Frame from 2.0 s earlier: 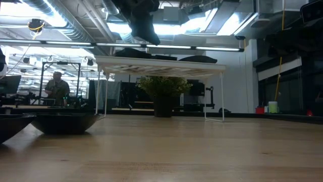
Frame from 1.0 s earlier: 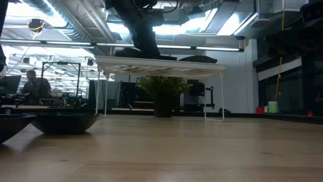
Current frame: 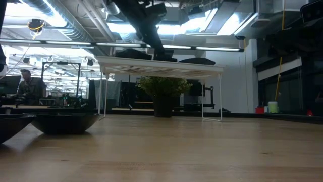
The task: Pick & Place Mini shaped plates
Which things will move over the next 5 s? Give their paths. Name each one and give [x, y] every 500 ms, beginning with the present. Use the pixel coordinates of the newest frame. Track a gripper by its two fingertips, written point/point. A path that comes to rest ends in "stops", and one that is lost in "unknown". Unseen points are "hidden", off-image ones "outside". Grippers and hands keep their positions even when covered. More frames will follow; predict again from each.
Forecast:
small black square dish: [164, 56] [167, 47] [166, 49] [166, 52] [166, 55] [166, 59] stops
robot's left gripper: [164, 52]/[164, 52] [168, 41]/[168, 41] [166, 45]/[166, 45] [166, 46]/[166, 46] [166, 49]/[167, 48] [161, 35]/[160, 32] [136, 3]/outside outside [91, 26]/[80, 19] [71, 51]/[56, 46] [67, 71]/[54, 69]

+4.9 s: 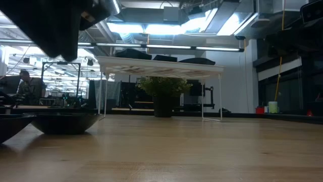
black curved dish: [63, 123] [63, 123] [63, 123] [63, 123] [62, 120] [65, 122] [76, 108] [109, 83] [151, 50] [188, 28] [204, 31]
glossy black dish: [9, 128] [9, 128] [9, 128] [9, 128] [4, 126] stops
robot's left gripper: [69, 60]/[56, 57] [74, 102]/[65, 103] [72, 115]/[63, 117] [68, 116]/[59, 118] [62, 132]/[52, 135] [67, 129]/[63, 130] [69, 109]/[69, 109] [103, 75]/[103, 75] [148, 44]/[148, 44] [187, 16]/[187, 16] [210, 24]/[210, 24]

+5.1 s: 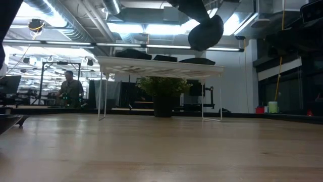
black curved dish: [206, 33] [196, 31] [189, 45] [188, 46] [187, 47] [188, 46] [190, 48] [193, 54] [196, 60] stops
robot's left gripper: [211, 25]/[211, 25] [203, 19]/[203, 19] [196, 34]/[196, 34] [195, 35]/[195, 35] [195, 35]/[195, 35] [195, 35]/[195, 35] [196, 34]/[196, 34] [197, 37]/[198, 37] [195, 39]/[199, 35] [193, 29]/[195, 22] [170, 15]/[169, 5]

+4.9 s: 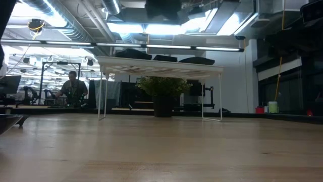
black curved dish: hidden hidden hidden hidden hidden hidden hidden hidden hidden [19, 93] [94, 56]
robot's left gripper: [176, 20]/[177, 11] [117, 15]/[110, 7] [36, 56]/[25, 54] outside outside outside outside outside outside [12, 82]/[12, 82] [86, 38]/[86, 38]

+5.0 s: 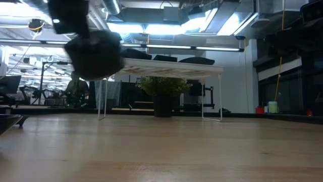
black curved dish: [94, 56] [138, 37] [174, 21] [179, 19] [181, 16] [184, 24] [188, 29] [192, 32] [195, 36] [196, 50] [196, 57]
robot's left gripper: [86, 38]/[86, 38] [140, 11]/[140, 11] [162, 8]/[162, 8] [169, 10]/[169, 10] [172, 13]/[172, 13] [174, 22]/[174, 22] [178, 29]/[178, 29] [182, 23]/[182, 23] [183, 43]/[183, 43] [185, 52]/[185, 53] [183, 52]/[182, 54]

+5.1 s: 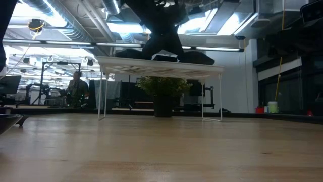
robot's left gripper: [183, 52]/[182, 54] [178, 49]/[178, 51] [169, 48]/[168, 49] [127, 39]/[124, 38] [41, 18]/[32, 10] outside outside outside outside outside outside

